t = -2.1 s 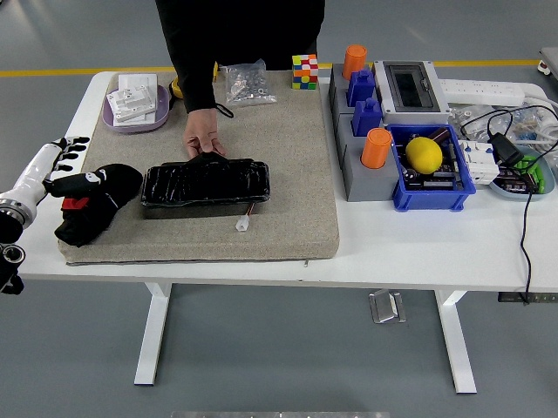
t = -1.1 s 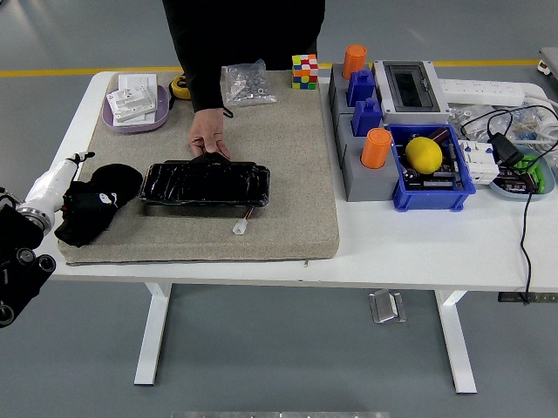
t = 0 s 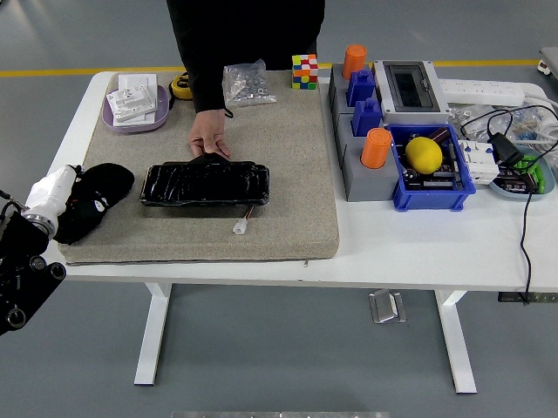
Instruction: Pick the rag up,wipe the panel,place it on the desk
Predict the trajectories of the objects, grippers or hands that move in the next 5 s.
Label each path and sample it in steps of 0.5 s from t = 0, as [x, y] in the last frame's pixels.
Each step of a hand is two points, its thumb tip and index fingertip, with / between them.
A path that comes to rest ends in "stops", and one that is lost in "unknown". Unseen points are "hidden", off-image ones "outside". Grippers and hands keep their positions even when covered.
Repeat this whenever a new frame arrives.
black rag with red patch: [92, 202] [95, 199] [98, 191] [112, 176] [136, 178] [164, 179] [192, 182] [213, 187] [233, 191] [232, 192] [210, 188]
left white robot hand: [106, 203]/[89, 175] [110, 199]/[92, 173] [112, 191]/[94, 164] [125, 178]/[108, 149] [149, 181]/[133, 151] [176, 183]/[164, 152] [203, 187]/[196, 154] [224, 195]/[222, 160] [244, 200]/[244, 164] [244, 201]/[244, 165] [221, 196]/[218, 161]

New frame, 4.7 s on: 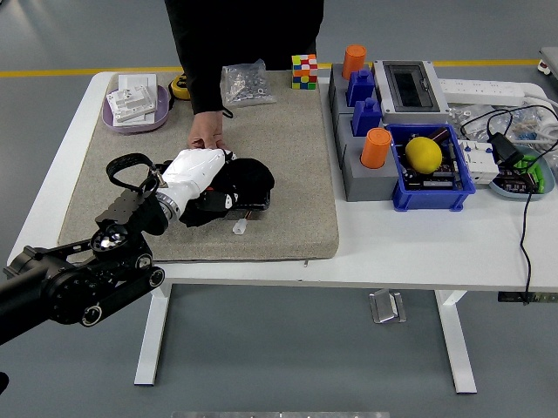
black rag with red patch: [225, 190] [200, 186] [170, 184] [147, 182] [138, 181] [159, 180] [190, 183] [219, 189] [237, 195] [233, 193] [211, 188]
left white robot hand: [236, 199]/[236, 163] [210, 194]/[206, 159] [181, 191]/[175, 156] [158, 189]/[151, 154] [148, 188]/[141, 153] [169, 187]/[163, 153] [202, 191]/[198, 155] [230, 199]/[229, 162] [247, 206]/[248, 169] [242, 203]/[244, 167] [221, 198]/[222, 161]

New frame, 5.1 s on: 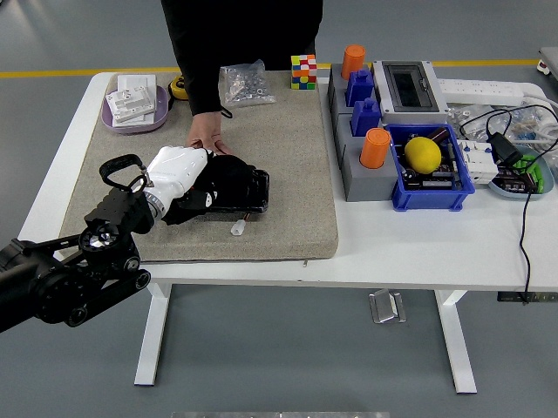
black rag with red patch: [206, 187] [181, 185] [159, 185] [139, 185] [136, 182] [159, 180] [198, 183] [227, 191] [237, 193] [219, 187] [197, 183]
left white robot hand: [216, 197]/[216, 160] [190, 193]/[189, 158] [168, 192]/[166, 158] [148, 192]/[145, 158] [146, 189]/[142, 154] [169, 187]/[167, 152] [209, 191]/[210, 156] [236, 201]/[240, 165] [245, 204]/[251, 168] [229, 197]/[233, 161] [207, 191]/[210, 156]

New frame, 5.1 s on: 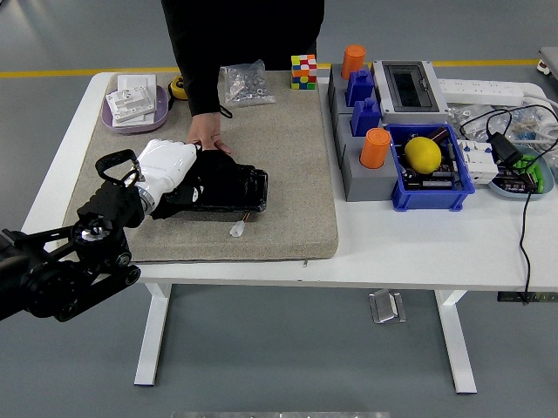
black rag with red patch: [193, 182] [162, 177] [143, 179] [121, 180] [99, 182] [92, 188] [95, 195] [97, 199] stops
left white robot hand: [202, 190]/[205, 155] [171, 185]/[173, 151] [151, 187]/[152, 153] [130, 188]/[129, 153] [109, 189]/[104, 155] [104, 192]/[93, 160] [108, 198]/[94, 167] [114, 200]/[96, 168] [119, 193]/[100, 158] [120, 172]/[97, 138] [123, 133]/[93, 106]

